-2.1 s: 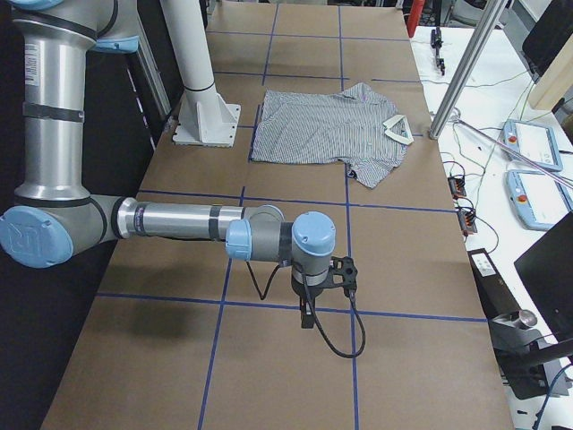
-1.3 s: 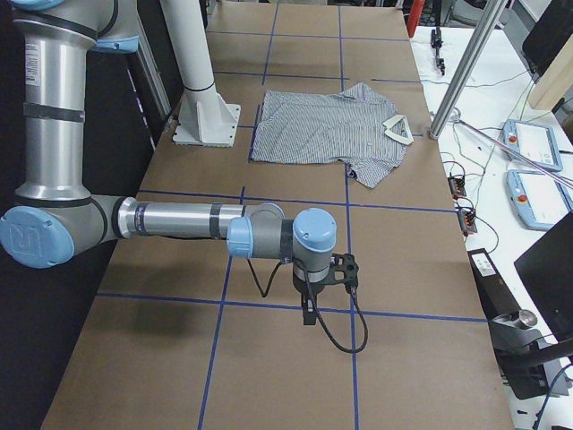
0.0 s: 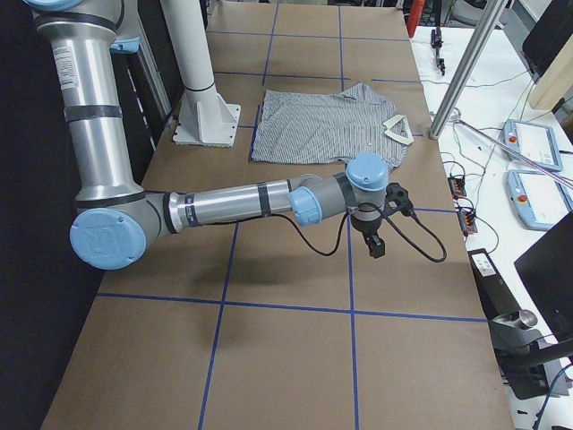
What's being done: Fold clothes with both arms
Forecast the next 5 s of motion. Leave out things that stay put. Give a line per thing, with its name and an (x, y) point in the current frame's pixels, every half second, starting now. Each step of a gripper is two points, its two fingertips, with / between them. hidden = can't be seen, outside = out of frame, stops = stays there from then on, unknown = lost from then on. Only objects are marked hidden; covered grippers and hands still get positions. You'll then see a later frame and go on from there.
robot's left gripper: outside (360, 9)/(350, 16) (356, 20)/(346, 26) stops
robot's right gripper: (357, 230)/(372, 256) (371, 182)/(377, 205) (379, 166)/(378, 181) (378, 175)/(377, 183) (373, 181)/(373, 188) (373, 184)/(372, 191) (373, 185)/(373, 185) (375, 161)/(375, 161) (375, 137)/(375, 137) (372, 134)/(372, 134) (369, 134)/(368, 135)

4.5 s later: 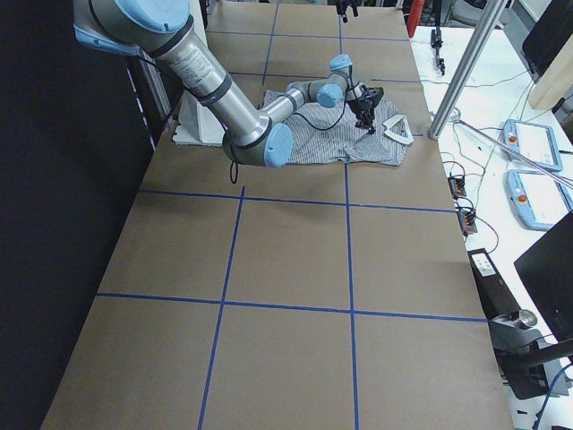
robot's left gripper: (355, 21)/(345, 26) (355, 21)/(345, 26) (355, 21)/(345, 27) (358, 26)/(352, 32) (361, 52)/(359, 57) (364, 73)/(363, 79) (365, 80)/(364, 86) (362, 84)/(361, 89) stops
robot's right gripper: (372, 134)/(372, 134) (369, 134)/(368, 134) (375, 128)/(371, 137) (383, 137)/(384, 153) (382, 156)/(388, 177) stops

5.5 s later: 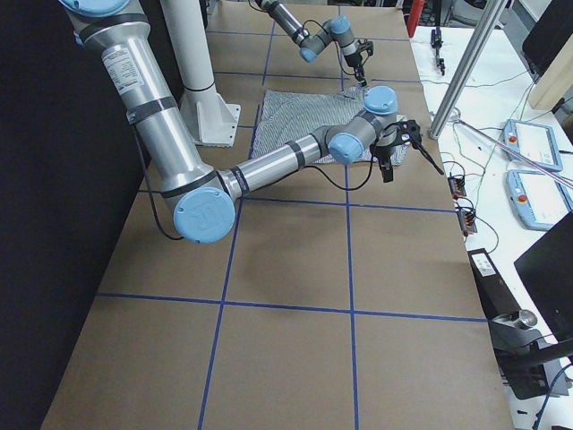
robot's left gripper: (364, 88)/(364, 88) (368, 93)/(368, 93) (363, 107)/(363, 107) (364, 113)/(364, 113) (360, 105)/(360, 113) (339, 89)/(338, 97) (303, 81)/(301, 88) (282, 84)/(280, 91) (273, 92)/(273, 95) stops
robot's right gripper: (381, 159)/(387, 181) (381, 159)/(387, 181) (381, 159)/(387, 181) (381, 159)/(387, 181) (372, 150)/(374, 172) (324, 135)/(320, 155) (278, 126)/(271, 144) (268, 130)/(260, 147) stops

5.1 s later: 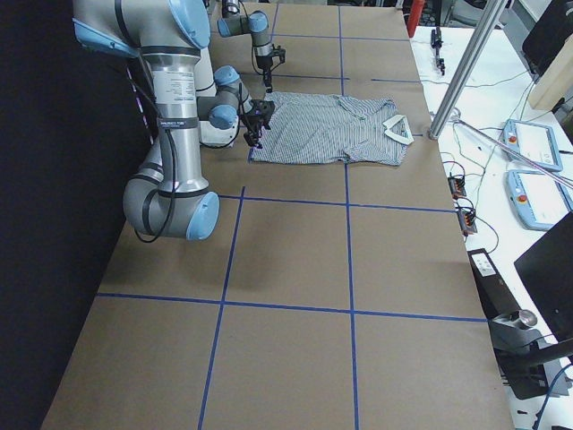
striped polo shirt: (327, 130) (327, 130) (327, 130) (327, 130) (327, 130) (327, 130) (326, 129) (316, 124) (305, 118) (306, 118) (316, 122)
robot's left gripper: (271, 93)/(270, 96) (268, 95)/(268, 96) (268, 95)/(268, 96) (267, 96)/(267, 96) (267, 95)/(267, 96) (267, 95)/(267, 96) (267, 95)/(267, 95) (264, 91)/(264, 91) (250, 54)/(250, 54) (258, 45)/(258, 45) (306, 54)/(306, 54)
robot's right gripper: (268, 131)/(261, 148) (268, 131)/(261, 148) (267, 133)/(260, 149) (264, 144)/(258, 158) (258, 153)/(255, 161) (256, 156)/(253, 162) (255, 159)/(255, 160) (257, 151)/(257, 151) (247, 125)/(247, 126) (253, 111)/(253, 112) (302, 117)/(302, 118)

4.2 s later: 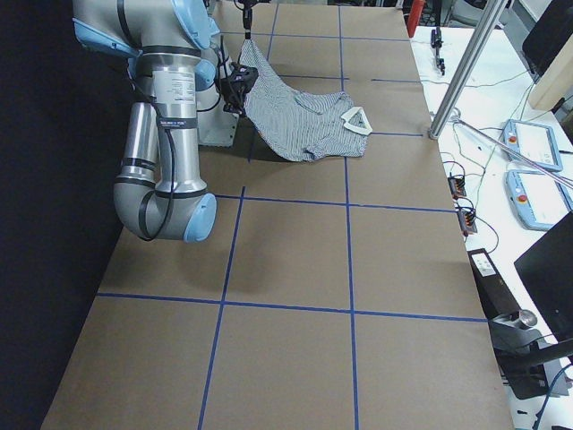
striped polo shirt: (301, 116) (310, 120) (320, 124) (325, 126) stops
robot's left gripper: (248, 41)/(248, 42) (279, 51)/(279, 51) (321, 59)/(321, 59) (342, 76)/(342, 76) (349, 84)/(349, 84) (348, 83)/(347, 87) (337, 71)/(334, 81) (307, 83)/(306, 92) (299, 93)/(298, 96) stops
robot's right gripper: (244, 117)/(244, 117) (273, 111)/(272, 111) (321, 126)/(321, 126) (349, 143)/(349, 143) (359, 152)/(359, 152) (363, 154)/(363, 155) (368, 148)/(368, 161) (365, 149)/(365, 165) stops

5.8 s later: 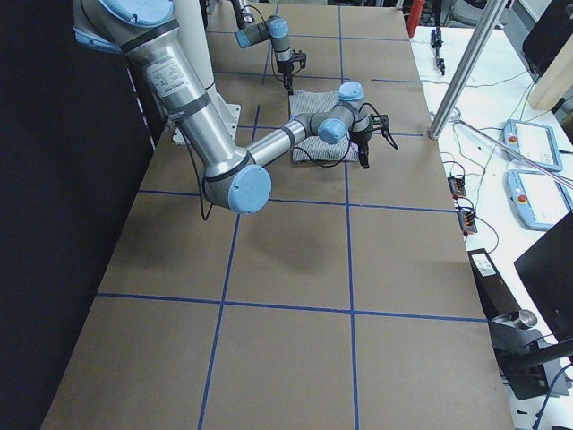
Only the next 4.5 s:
striped polo shirt: (326, 126) (327, 126) (337, 118) (348, 110) (355, 105) stops
robot's left gripper: (291, 97)/(291, 97) (298, 93)/(297, 93) (333, 79)/(333, 80) (372, 77)/(372, 78) (382, 73)/(381, 75) (381, 66)/(377, 78) stops
robot's right gripper: (366, 151)/(367, 168) (366, 152)/(366, 168) (366, 153)/(366, 170) (365, 155)/(366, 172) (365, 155)/(365, 171) (369, 137)/(362, 152) (371, 126)/(364, 137) (369, 125)/(363, 133) (369, 126)/(364, 133) (364, 127)/(364, 128)

